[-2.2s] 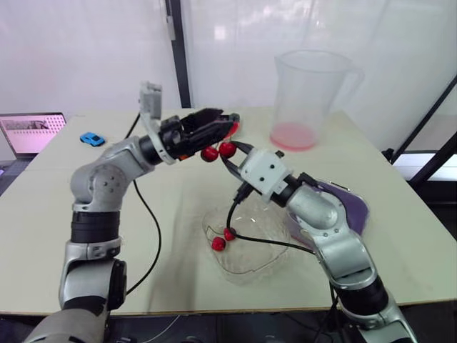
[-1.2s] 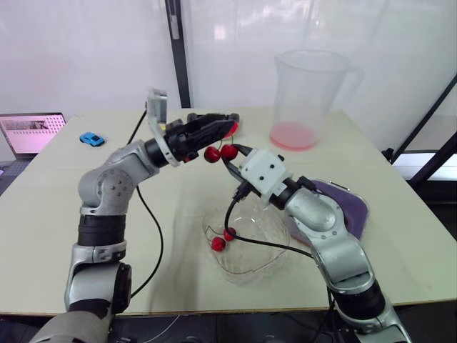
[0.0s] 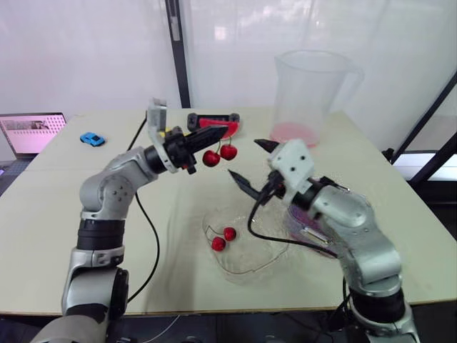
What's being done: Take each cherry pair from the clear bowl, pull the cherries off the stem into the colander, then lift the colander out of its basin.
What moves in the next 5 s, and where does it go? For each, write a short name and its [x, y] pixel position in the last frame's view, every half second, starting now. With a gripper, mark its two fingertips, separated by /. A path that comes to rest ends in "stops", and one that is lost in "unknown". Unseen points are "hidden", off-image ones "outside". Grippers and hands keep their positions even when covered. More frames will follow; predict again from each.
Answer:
red cherry: [228, 152] [233, 170] [237, 185] [237, 187] [273, 192] [318, 197] [321, 212] [318, 209] hidden hidden hidden
red cherry: [211, 159] [214, 175] [216, 187] [217, 186] [216, 186] [213, 186] [208, 188] [205, 181] [213, 179] [221, 177] [225, 177]
green forked cherry stem: [225, 140] [230, 156] [234, 169] [234, 170] [231, 170] [228, 170] [223, 171] [218, 163] [226, 161] [235, 159] [238, 159]
left gripper: [227, 126]/[228, 128] [234, 144]/[235, 146] [240, 158]/[241, 160] [241, 157]/[241, 160] [238, 157]/[238, 159] [234, 156]/[234, 158] [228, 158]/[229, 161] [223, 150]/[224, 152] [230, 146]/[231, 149] [238, 145]/[239, 148] [241, 144]/[242, 147]
right gripper: [253, 141]/[228, 169] [246, 160]/[225, 182] [238, 177]/[223, 192] [239, 180]/[227, 191] [275, 185]/[264, 196] [320, 191]/[310, 202] [324, 198]/[316, 220] [328, 175]/[318, 200] [265, 170]/[253, 192] [223, 170]/[212, 183] [219, 171]/[209, 178]

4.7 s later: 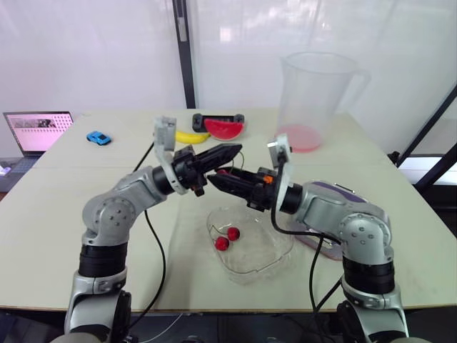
red cherry: [223, 176] [226, 178] [229, 188] [253, 211] [331, 191] hidden hidden hidden [324, 235] [323, 234] hidden
green forked cherry stem: [238, 159] [238, 159] [238, 162] [237, 165] [232, 167] [228, 170] [199, 186] [135, 223] [121, 244] [116, 247] [117, 246]
left gripper: [241, 144]/[242, 147] [241, 144]/[242, 147] [242, 146]/[243, 149] [243, 147]/[244, 149] [238, 149]/[239, 152] [233, 153]/[235, 156] [205, 170]/[207, 173] [141, 206]/[143, 209] [126, 234]/[128, 237] [112, 227]/[133, 232] [140, 203]/[155, 220]
right gripper: [216, 169]/[206, 177] [221, 171]/[211, 179] [225, 181]/[215, 189] [250, 204]/[239, 215] [330, 183]/[319, 200] [330, 179]/[323, 202] [323, 173]/[322, 201] [306, 165]/[313, 194] [296, 167]/[301, 196] [300, 177]/[306, 205] [276, 193]/[279, 225]

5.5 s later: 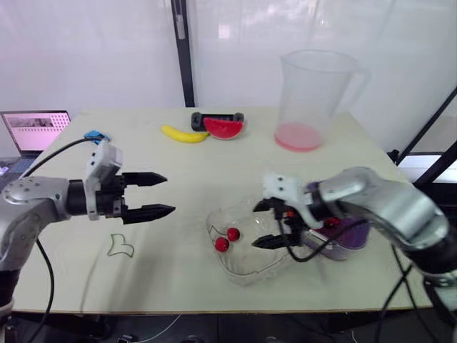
red cherry: [233, 234] [234, 236] [234, 239] [235, 240] [237, 239] [238, 240] [239, 241] [242, 228] [249, 193] [252, 167] [244, 174]
red cherry: [222, 244] [221, 244] [220, 244] [220, 245] [222, 245] [223, 245] [224, 244] [227, 229] [231, 194] [233, 168] [227, 178]
green forked cherry stem: [217, 232] [217, 231] [218, 231] [219, 231] [221, 231] [223, 231] [225, 230] [228, 216] [233, 180] [236, 153] [227, 163]
left gripper: [168, 179]/[176, 208] [171, 181]/[179, 210] [173, 183]/[182, 212] [176, 185]/[185, 214] [178, 186]/[187, 214] [180, 185]/[189, 213] [182, 185]/[191, 212] [184, 176]/[194, 202] [189, 156]/[199, 179] [198, 142]/[209, 163] [223, 149]/[233, 172]
right gripper: [253, 210]/[251, 244] [245, 218]/[244, 245] [237, 227]/[236, 245] [233, 232]/[232, 245] [236, 232]/[234, 244] [237, 232]/[235, 245] [238, 233]/[236, 246] [241, 220]/[239, 233] [246, 185]/[243, 197] [247, 160]/[244, 171] [239, 167]/[238, 178]

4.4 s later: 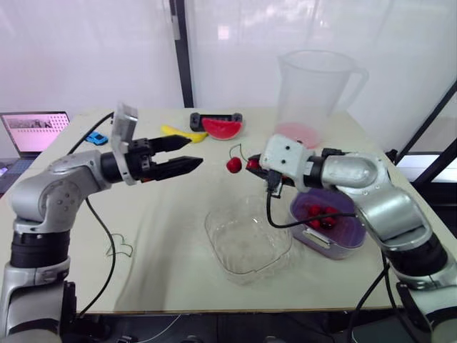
red cherry: [253, 165] [245, 174] [242, 175] [239, 173] [242, 184] [249, 189] [251, 189] [267, 197] [319, 205] [342, 217] [339, 224]
red cherry: [234, 165] [227, 178] [225, 178] [224, 180] [225, 189] [231, 193] stops
green forked cherry stem: [238, 151] [228, 162] [226, 166] [224, 169] [225, 177] [231, 181] [231, 181] [233, 181] [233, 184] stops
left gripper: [192, 140]/[204, 160] [222, 148]/[233, 174] [228, 155]/[233, 165] [230, 159]/[231, 161] [231, 167]/[232, 170] [238, 171]/[239, 174] [238, 171]/[239, 174] [237, 171]/[238, 173] [236, 173]/[237, 176] [236, 175]/[237, 178] [239, 173]/[240, 176]
right gripper: [249, 158]/[246, 169] [239, 166]/[239, 178] [236, 168]/[236, 180] [236, 165]/[234, 189] [258, 161]/[250, 186] [242, 174]/[234, 197] [242, 181]/[237, 195] [258, 192]/[255, 202] [313, 201]/[309, 210] [343, 196]/[335, 215] [305, 180]/[298, 206]

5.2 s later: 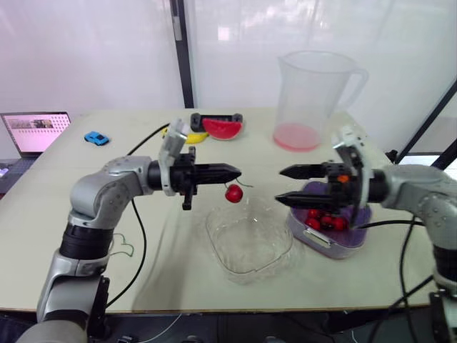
red cherry: [233, 194] [236, 194] [237, 193] [259, 210] [325, 184] [316, 204] hidden hidden hidden [318, 202] [318, 202]
green forked cherry stem: [238, 182] [238, 182] [239, 183] [243, 184] [236, 186] [234, 189] [195, 202] [155, 216] [120, 240] [111, 249] [110, 251]
left gripper: [241, 171]/[241, 174] [243, 171]/[243, 174] [243, 171]/[243, 174] [243, 172]/[244, 174] [236, 174]/[236, 177] [234, 177]/[236, 180] [195, 192]/[197, 194] [156, 206]/[158, 208] [120, 227]/[124, 230] [117, 216]/[133, 227] [184, 178]/[188, 205]
right gripper: [279, 172]/[274, 198] [230, 179]/[219, 209] [228, 188]/[225, 198] [252, 207]/[248, 217] [319, 179]/[314, 189] [311, 196]/[304, 209] [305, 186]/[302, 206] [299, 177]/[300, 202] [293, 178]/[298, 206] [309, 186]/[312, 214] [348, 207]/[341, 230]

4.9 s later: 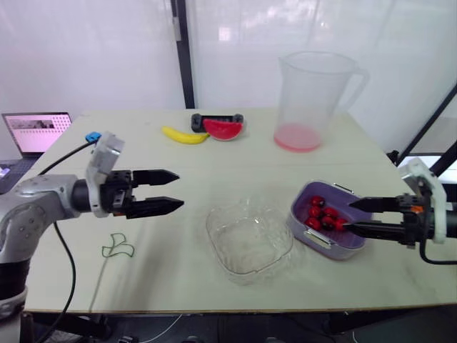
red cherry: [315, 213] [316, 213] [317, 213] [318, 214] hidden [323, 198] [327, 194] [326, 197] [303, 169] [276, 171] [254, 180]
red cherry: [313, 224] [314, 224] [315, 225] [314, 223] [313, 219] [321, 212] [325, 206] [325, 208] [302, 181] [276, 181] [256, 189]
red cherry: [342, 225] [343, 226] [343, 227] hidden hidden hidden [343, 205] [342, 209] [319, 180] hidden hidden
red cherry: [318, 202] [319, 203] [319, 204] hidden hidden [326, 186] [328, 183] [328, 186] [302, 157] [272, 161] [249, 172]
red cherry: [331, 214] [332, 214] [333, 215] hidden hidden hidden [344, 196] [342, 200] [317, 170] hidden hidden
dark red cherry: [328, 224] [329, 224] [329, 225] hidden hidden hidden [338, 208] [337, 211] [313, 183] [286, 180] [264, 185]
purple colander: [331, 219] [331, 219] [331, 219] [334, 218] [333, 215] [336, 207] [339, 202] [339, 205] [316, 173] [285, 171] [260, 177]
left gripper: [180, 177]/[184, 203] [202, 184]/[202, 214] [219, 192]/[217, 224] [214, 192]/[215, 223] [215, 189]/[217, 220] [220, 186]/[222, 217] [221, 185]/[224, 216] [219, 183]/[221, 213] [192, 182]/[198, 208] [171, 185]/[182, 210] [156, 189]/[171, 214]
right gripper: [348, 204]/[342, 226] [350, 218]/[338, 246] [342, 228]/[328, 258] [317, 227]/[310, 247] [316, 227]/[313, 238] [326, 224]/[323, 234] [333, 221]/[330, 230] [332, 224]/[329, 232] [312, 194]/[309, 202] [285, 188]/[282, 195] [262, 190]/[260, 197]

